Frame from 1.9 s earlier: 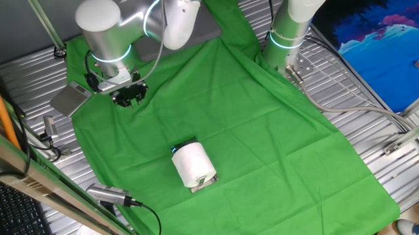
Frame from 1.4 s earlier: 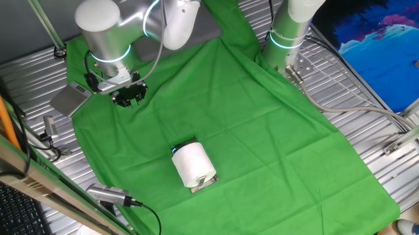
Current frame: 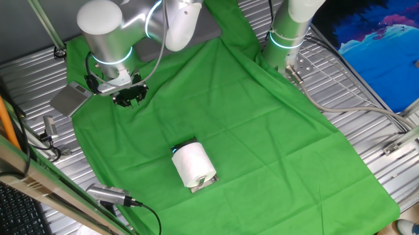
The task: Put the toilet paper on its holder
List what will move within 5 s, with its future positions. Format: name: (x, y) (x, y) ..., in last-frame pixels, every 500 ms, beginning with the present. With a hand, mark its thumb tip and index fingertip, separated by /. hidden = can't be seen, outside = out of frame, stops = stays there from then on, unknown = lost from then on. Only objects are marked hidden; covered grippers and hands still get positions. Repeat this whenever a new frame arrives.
black smartphone: hidden hidden (39, 134) (50, 133) stops
human hand: outside outside (30, 138)/(35, 126) (37, 138)/(44, 124) (34, 136)/(44, 125) (31, 134)/(44, 126) (30, 133)/(45, 125) (31, 132)/(46, 124) outside outside outside

